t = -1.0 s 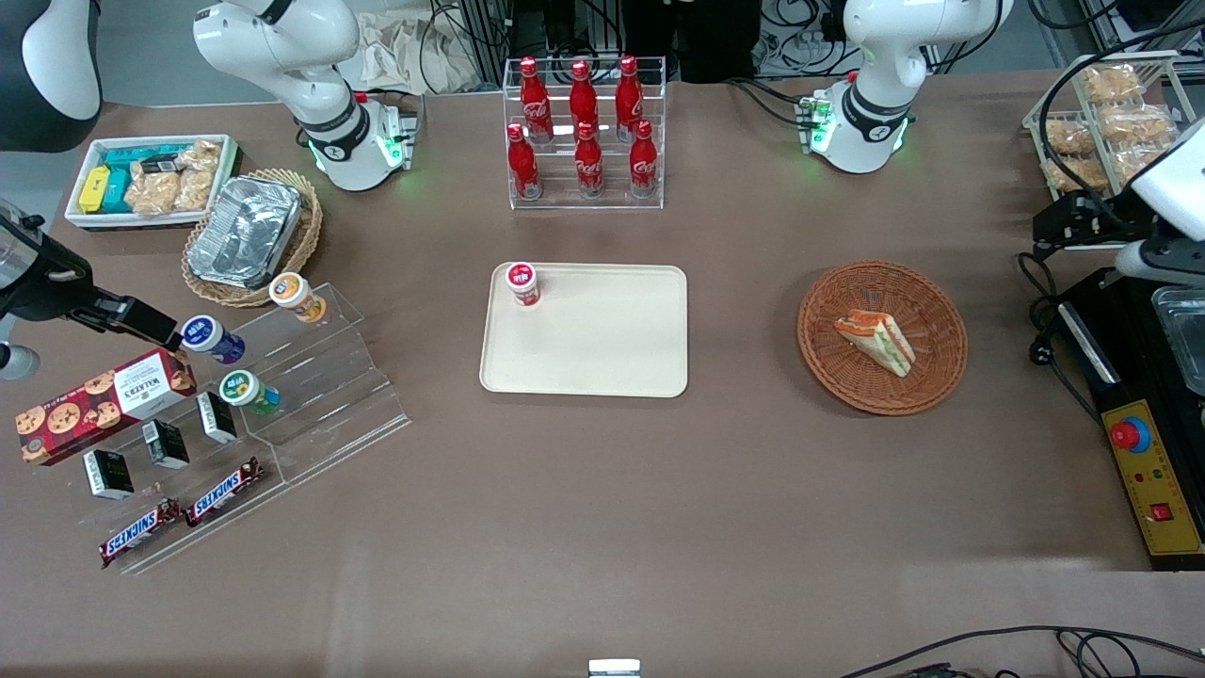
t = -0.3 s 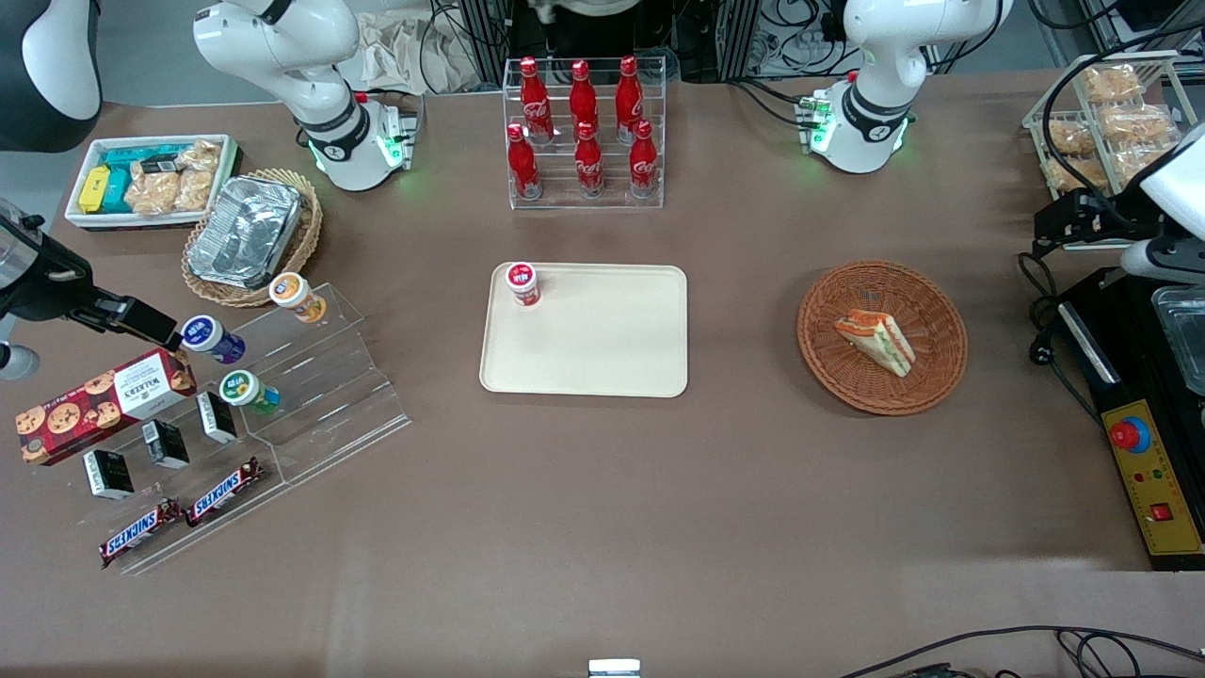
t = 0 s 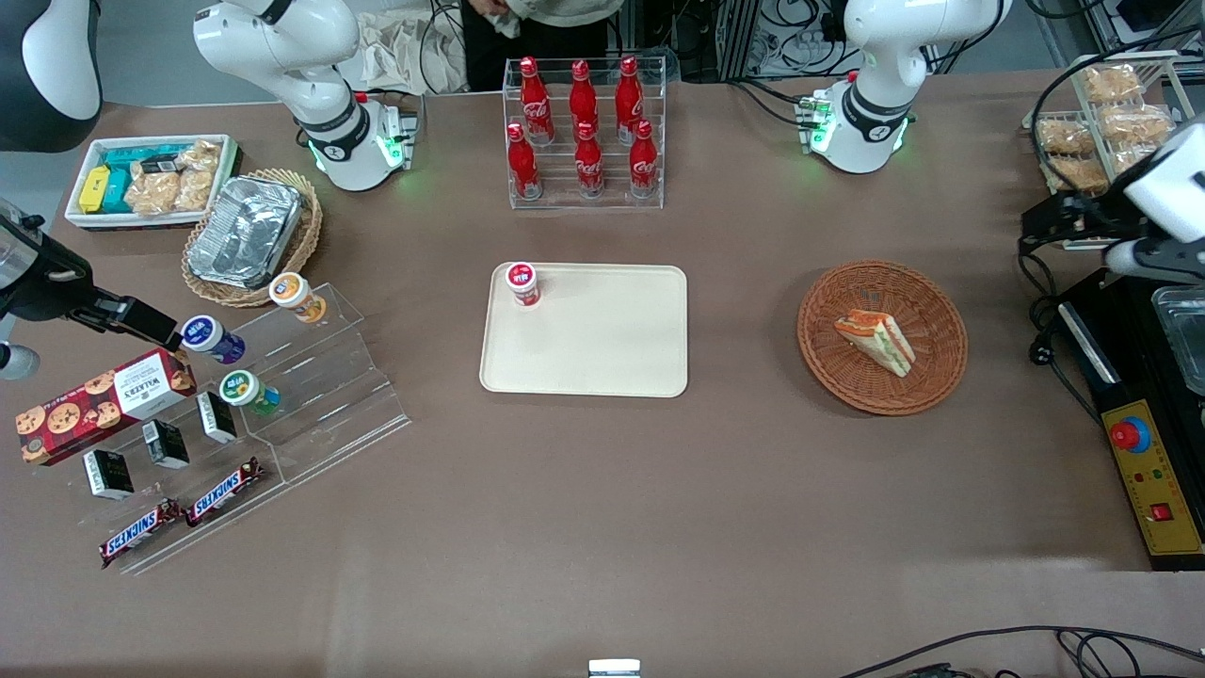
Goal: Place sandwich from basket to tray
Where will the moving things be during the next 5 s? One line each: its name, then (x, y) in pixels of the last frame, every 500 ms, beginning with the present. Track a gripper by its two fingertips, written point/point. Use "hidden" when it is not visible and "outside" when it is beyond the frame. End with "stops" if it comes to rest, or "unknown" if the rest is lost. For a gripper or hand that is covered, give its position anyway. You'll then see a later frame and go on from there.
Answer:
triangular sandwich: (877, 341) (877, 341) (877, 341) (877, 341) (877, 341) (877, 341) (880, 338) (900, 327) (936, 309) (960, 294) (901, 279)
gripper: (1023, 248)/(1098, 258) (928, 277)/(989, 267) (900, 312)/(947, 283) (881, 337)/(916, 305) (873, 348)/(903, 314) (867, 345)/(896, 312) (873, 341)/(887, 325) (902, 314)/(908, 308) (951, 292)/(957, 287) (963, 281)/(972, 278) (898, 260)/(906, 257)

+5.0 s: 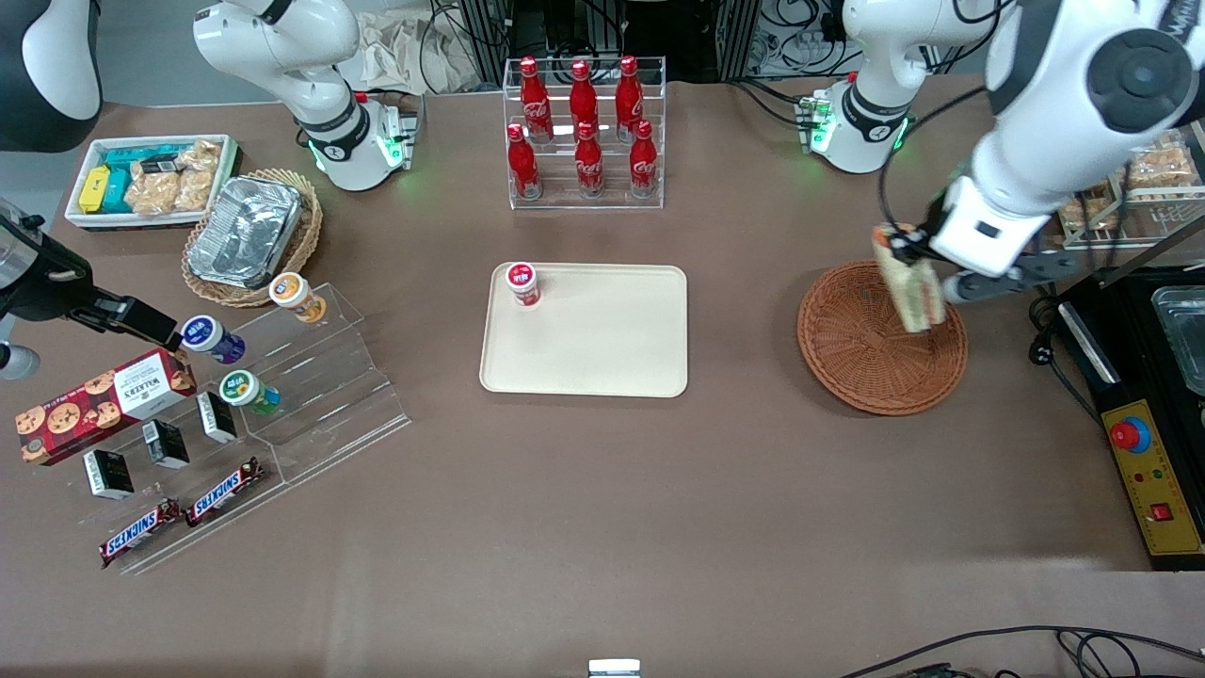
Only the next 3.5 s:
triangular sandwich: (909, 279) (803, 279) (726, 289) (673, 318) (643, 343) stops
gripper: (908, 262)/(916, 259) (797, 252)/(806, 251) (720, 257)/(728, 258) (663, 291)/(671, 292) (633, 321)/(640, 322) (638, 326)/(651, 329) (655, 323)/(703, 328) (773, 305)/(838, 310)

